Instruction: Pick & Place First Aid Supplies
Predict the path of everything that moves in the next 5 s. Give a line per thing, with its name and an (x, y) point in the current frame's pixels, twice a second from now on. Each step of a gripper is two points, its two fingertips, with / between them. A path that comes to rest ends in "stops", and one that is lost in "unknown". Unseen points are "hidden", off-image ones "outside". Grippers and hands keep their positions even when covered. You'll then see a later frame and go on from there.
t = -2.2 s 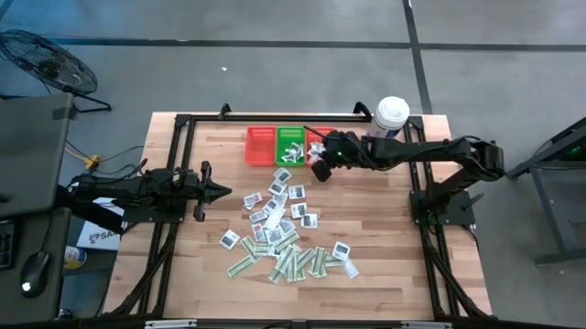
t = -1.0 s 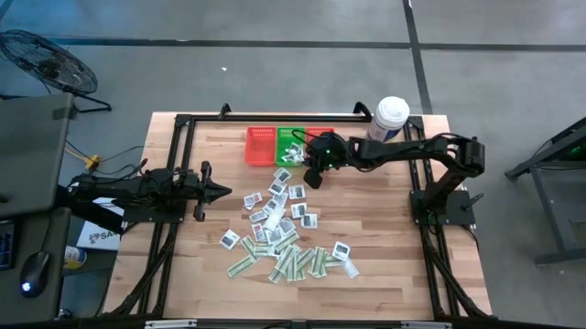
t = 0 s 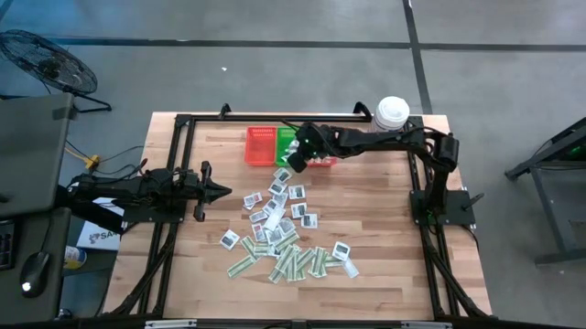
robot's right gripper: (298, 149)/(298, 149) (298, 150)/(298, 150) (295, 147)/(295, 147) (291, 151)/(293, 151) (287, 154)/(295, 151) (291, 156)/(299, 150) (302, 185)/(308, 175) (338, 218)/(345, 210) (347, 250)/(352, 240) (337, 256)/(337, 245) (337, 248)/(338, 238)

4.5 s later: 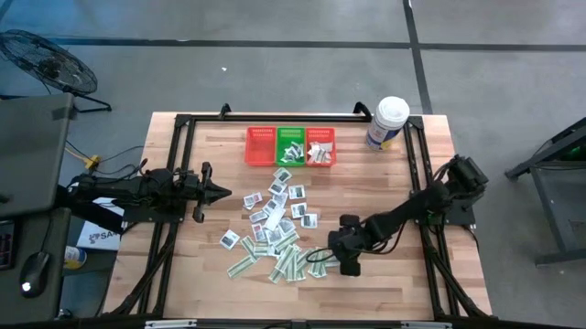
robot's right gripper: (337, 256)/(337, 245) (337, 248)/(338, 238) (339, 244)/(339, 240) (337, 249)/(339, 238) (336, 246)/(337, 238) (335, 242)/(335, 241) (326, 228)/(326, 227) (315, 198)/(315, 198) (301, 164)/(301, 164) (282, 144)/(282, 144) (288, 144)/(288, 144)

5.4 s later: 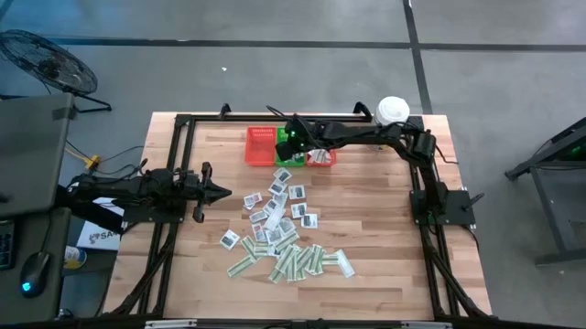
robot's right gripper: (289, 145)/(291, 144) (288, 146)/(291, 145) (287, 157)/(294, 153) (294, 183)/(304, 177) (298, 196)/(307, 186) (295, 198)/(306, 188) (297, 201)/(305, 194) (300, 198)/(300, 198) (300, 196)/(300, 196) (295, 168)/(295, 168) (296, 155)/(296, 155)

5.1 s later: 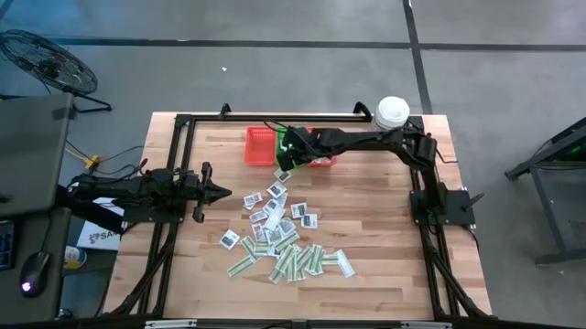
robot's right gripper: (296, 156)/(296, 156) (295, 155)/(295, 155) (292, 153)/(294, 152) (288, 156)/(296, 153) (294, 179)/(300, 174) (324, 212)/(330, 205) (346, 236)/(353, 232) (342, 260)/(349, 257) (342, 268)/(345, 260) (351, 268)/(346, 259) (349, 272)/(344, 263)

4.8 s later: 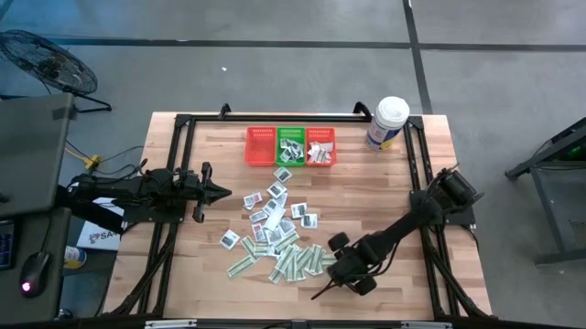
robot's right gripper: (347, 272)/(342, 264) (351, 269)/(346, 260) (342, 261)/(341, 252) (336, 255)/(337, 246) (337, 253)/(337, 244) (339, 250)/(339, 247) (346, 240)/(346, 240) (340, 205)/(340, 205) (324, 157)/(324, 157) (317, 147)/(317, 147) (318, 150)/(319, 148)

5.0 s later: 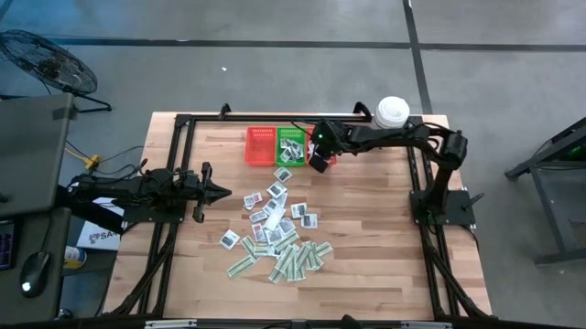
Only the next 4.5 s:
green-printed wrapped bandage: (313, 256) (313, 256) (313, 256) (313, 256) (313, 256) (313, 256) (314, 255) (318, 252) (323, 250) (325, 249)
robot's right gripper: (318, 150)/(319, 147) (314, 149)/(320, 143) (313, 161)/(319, 154) (322, 208)/(327, 201) (331, 237)/(337, 231) (321, 250)/(329, 244) (317, 251)/(327, 243) (325, 246)/(335, 238) (329, 247)/(339, 240) (336, 243)/(339, 240)

